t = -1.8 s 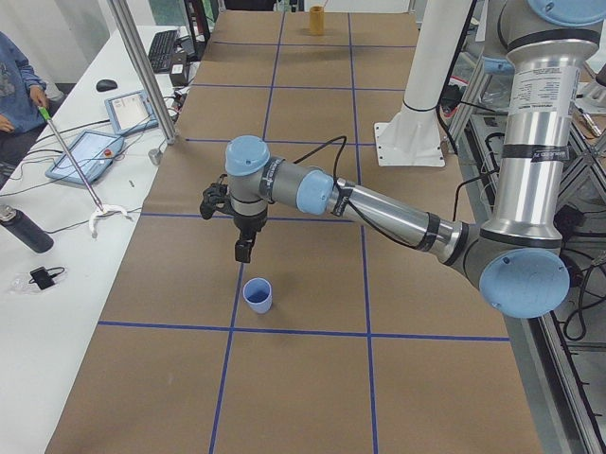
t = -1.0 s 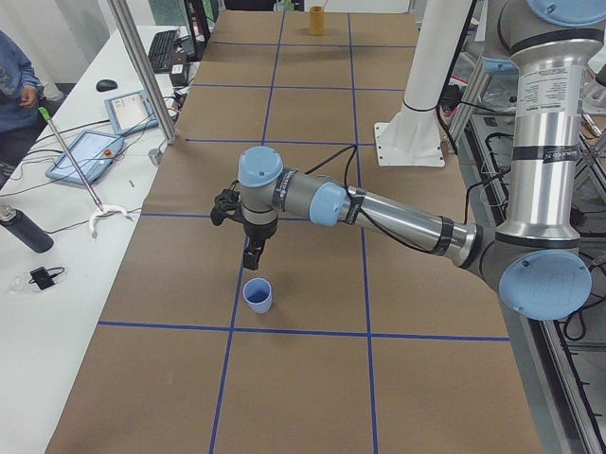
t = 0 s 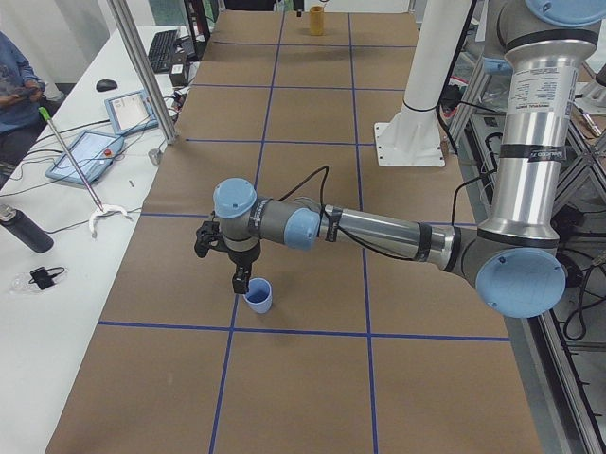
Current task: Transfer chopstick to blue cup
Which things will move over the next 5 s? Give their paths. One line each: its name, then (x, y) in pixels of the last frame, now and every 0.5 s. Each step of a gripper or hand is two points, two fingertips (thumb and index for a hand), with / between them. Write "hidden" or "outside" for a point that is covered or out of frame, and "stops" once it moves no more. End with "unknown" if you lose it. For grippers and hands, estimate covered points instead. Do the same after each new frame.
blue cup: (258, 295) (258, 295) (258, 295) (258, 293) (258, 289) (262, 227) (265, 148) (278, 132) (293, 131) (304, 131) (304, 131)
hand on the right: (31, 83)/(25, 86) (31, 84)/(25, 87) (31, 84)/(25, 88) (31, 84)/(26, 89) (31, 84)/(26, 89) (31, 84)/(26, 89) (31, 83)/(26, 89) (35, 87)/(33, 94) (39, 92)/(41, 100) (42, 96)/(47, 104) (42, 96)/(47, 104)
hand on the left: (16, 96)/(24, 97) (17, 96)/(25, 99) (18, 96)/(26, 100) (18, 96)/(27, 101) (19, 96)/(28, 100) (19, 97)/(28, 100) (19, 97)/(28, 100) (16, 102)/(24, 106) (12, 108)/(20, 113) (12, 111)/(19, 117) (22, 108)/(28, 114)
robot's left gripper: (245, 290)/(253, 261) (239, 309)/(245, 280) (248, 314)/(253, 285) (255, 318)/(259, 291) (256, 304)/(257, 300) (245, 233)/(245, 232) (264, 151)/(264, 150) (294, 125)/(294, 125) (305, 129)/(305, 128) (309, 132)/(307, 127) (300, 111)/(295, 92)

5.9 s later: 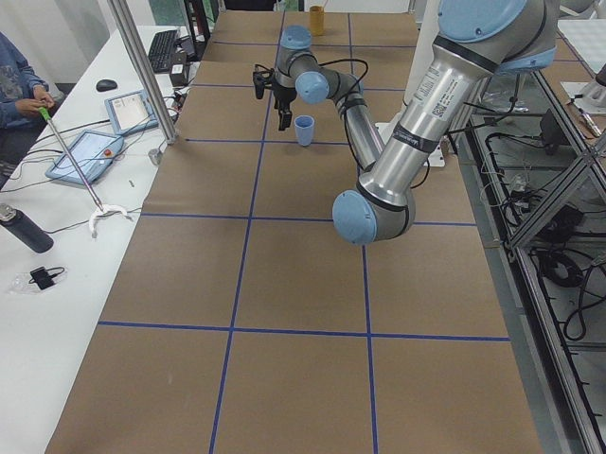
pink chopstick: hidden hidden hidden hidden hidden hidden hidden hidden (289, 55) (294, 77) (300, 98)
robot's left gripper: (281, 131)/(278, 110) (281, 132)/(277, 112) (282, 132)/(278, 112) (282, 132)/(278, 112) (283, 132)/(279, 112) (284, 133)/(280, 113) (276, 134)/(274, 113) (261, 157)/(263, 136) (248, 171)/(251, 150) (245, 176)/(248, 155) (245, 177)/(248, 156)
robot's right gripper: outside (326, 2)/outside (326, 2)/(327, 0) outside outside outside outside outside (292, 31)/(293, 31) (298, 64)/(299, 64) (301, 73)/(302, 73)

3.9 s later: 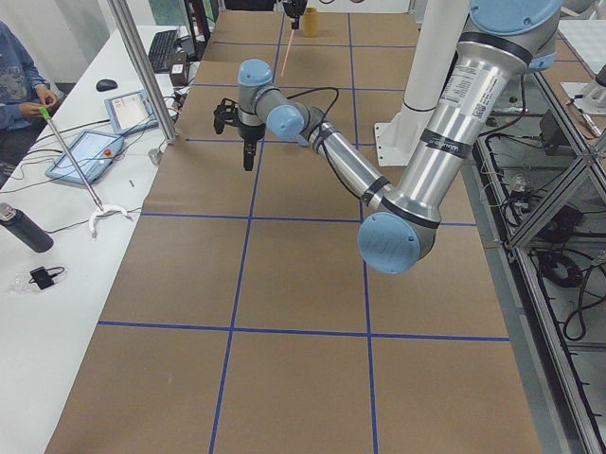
pink chopstick: (288, 52) (294, 75) (299, 97) (306, 103) (312, 110) (312, 117) stops
hand on the right: (43, 96)/(46, 105) (44, 96)/(47, 106) (44, 96)/(48, 107) (44, 96)/(48, 107) (44, 97)/(48, 107) (44, 97)/(49, 107) (44, 97)/(49, 108) (49, 93)/(54, 102) (54, 87)/(60, 94) (60, 87)/(67, 92) (66, 87)/(72, 92)
hand on the left: (38, 105)/(44, 111) (38, 106)/(44, 112) (38, 107)/(45, 112) (39, 105)/(46, 111) (41, 104)/(48, 109) (40, 106)/(47, 112) (39, 108)/(45, 114) (46, 102)/(53, 108) (55, 96)/(62, 100) (59, 96)/(66, 100) (60, 98)/(67, 101)
robot's left gripper: (249, 169)/(252, 148) (245, 176)/(248, 154) (245, 177)/(248, 156) (245, 177)/(248, 156) (245, 177)/(248, 156) (246, 178)/(248, 156) (244, 187)/(249, 166) (231, 215)/(242, 194) (224, 252)/(239, 228) (224, 259)/(239, 234) (233, 263)/(244, 237)
robot's right gripper: (290, 26)/(291, 26) (297, 61)/(298, 61) (300, 73)/(302, 73) (304, 76)/(306, 76) (310, 87)/(312, 86) (298, 78)/(308, 75) (284, 54)/(296, 49) (283, 36)/(287, 28) (286, 28)/(287, 21) (287, 24)/(286, 17) (288, 19)/(287, 12)

